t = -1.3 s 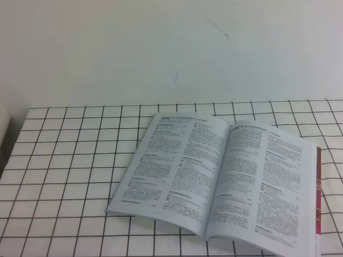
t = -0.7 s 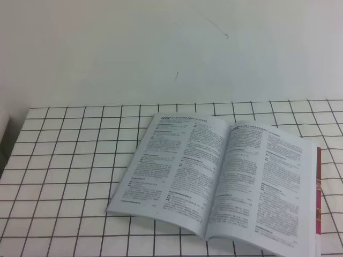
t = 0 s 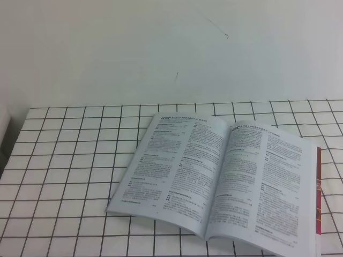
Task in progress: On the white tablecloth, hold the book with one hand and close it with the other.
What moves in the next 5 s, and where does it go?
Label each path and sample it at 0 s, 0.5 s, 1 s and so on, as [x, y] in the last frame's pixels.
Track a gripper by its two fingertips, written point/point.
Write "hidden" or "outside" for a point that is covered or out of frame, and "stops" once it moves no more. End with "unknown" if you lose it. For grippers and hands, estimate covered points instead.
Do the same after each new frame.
white softcover book: [220, 180] [220, 180] [220, 180] [220, 180] [220, 180] [220, 180] [220, 180] [221, 180] [222, 180] [251, 185] [264, 185]
left gripper: outside outside outside outside outside [54, 132]/[53, 121] [121, 137]/[122, 127] [130, 155]/[131, 148] [139, 165]/[140, 158] [194, 144]/[195, 136] [219, 126]/[219, 117]
right gripper: outside outside outside outside outside outside [263, 183]/[260, 175] [260, 203]/[257, 195] [260, 203]/[257, 195] [263, 201]/[260, 194] [293, 200]/[288, 193]

